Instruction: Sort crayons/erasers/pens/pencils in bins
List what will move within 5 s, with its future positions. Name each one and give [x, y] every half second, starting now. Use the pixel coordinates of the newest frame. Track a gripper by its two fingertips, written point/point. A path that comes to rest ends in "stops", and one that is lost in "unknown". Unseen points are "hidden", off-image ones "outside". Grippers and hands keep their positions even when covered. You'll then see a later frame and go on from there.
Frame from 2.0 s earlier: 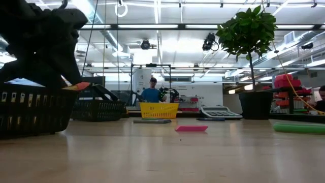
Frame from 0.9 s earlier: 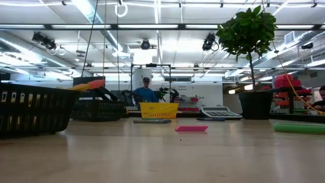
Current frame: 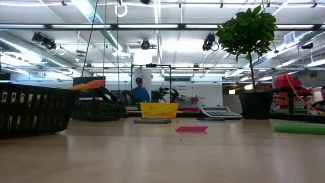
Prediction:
robot's left gripper: outside outside outside outside outside [209, 12]/[212, 10] [211, 15]/[214, 12] [212, 14]/[214, 11] [218, 4]/[221, 0] [210, 25]/[213, 21] [210, 43]/[214, 40]

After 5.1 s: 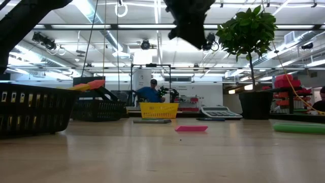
robot's left gripper: [201, 48]/[205, 46] [199, 63]/[200, 60] [204, 87]/[205, 86] [205, 100]/[205, 99] [205, 101]/[205, 99] [202, 107]/[202, 107] [208, 108]/[208, 109] [208, 113]/[208, 114] [206, 120]/[206, 122] [208, 122]/[208, 123] [207, 124]/[207, 125]

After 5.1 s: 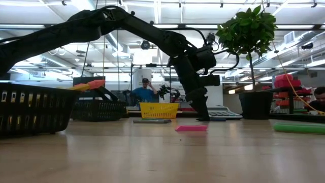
dark blue pen: [211, 119] [211, 119] [210, 119] [198, 119] [183, 118] [180, 120] stops
robot's left gripper: [207, 126]/[207, 127] [203, 131]/[203, 132] [199, 131]/[199, 132] [191, 120]/[192, 120] [177, 107]/[177, 107] [170, 97]/[170, 97] [176, 108]/[177, 107] [174, 118]/[175, 117] [170, 114]/[171, 113] [167, 113]/[168, 112] [162, 113]/[162, 112]
robot's right gripper: outside outside outside outside outside outside outside outside outside outside/[251, 6] [219, 3]/[226, 11]

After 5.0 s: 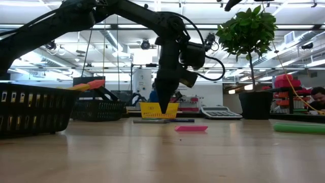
robot's left gripper: [162, 113]/[162, 112] [158, 111]/[158, 112] [163, 112]/[162, 112] [175, 113]/[175, 113] [176, 115]/[176, 115] [181, 121]/[181, 121] [184, 123]/[184, 124] [186, 124]/[186, 125] stops
robot's right gripper: [219, 3]/[226, 11] outside/[215, 3] [203, 3]/[211, 11] outside/[216, 5] outside/[217, 2] outside outside outside outside outside outside

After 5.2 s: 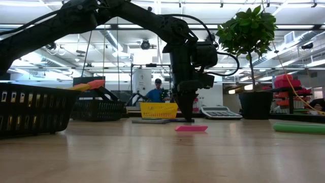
dark blue pen: [179, 120] [174, 120] [155, 116] [152, 120] [152, 120] [152, 120] [153, 120] [153, 120] [153, 115] [151, 108] [135, 116]
gray crayon: [149, 122] [143, 123] [137, 124] stops
robot's left gripper: [187, 125]/[187, 125] [183, 122]/[183, 122] [165, 84]/[165, 83] [153, 92]/[154, 91] [133, 117]/[133, 115] [143, 117]/[143, 116] [153, 117]/[154, 118] [150, 129]/[151, 130] [154, 128]/[154, 129] [154, 103]/[154, 103] [143, 83]/[143, 83]

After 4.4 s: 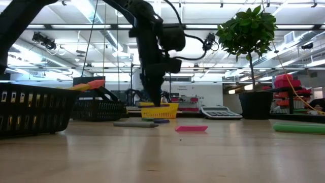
dark blue pen: [154, 106] [138, 115] [133, 118] [132, 118] [132, 118] [132, 118] [133, 119] [135, 119] [147, 119] [152, 117] [157, 119]
robot's left gripper: [157, 108]/[157, 108] [142, 84]/[142, 84] [143, 84]/[143, 84] [137, 100]/[141, 99] [135, 107]/[140, 108] [128, 113]/[133, 115] [125, 119]/[129, 121] [128, 121]/[131, 122] [130, 122]/[131, 122] [134, 119]/[134, 119] [141, 101]/[142, 101]
robot's right gripper: outside outside outside outside outside/[239, 5] [233, 0]/[239, 5] [234, 0]/[240, 5] [234, 0]/[240, 5] [234, 0]/[239, 5] [232, 0]/[238, 4] outside/[237, 4]

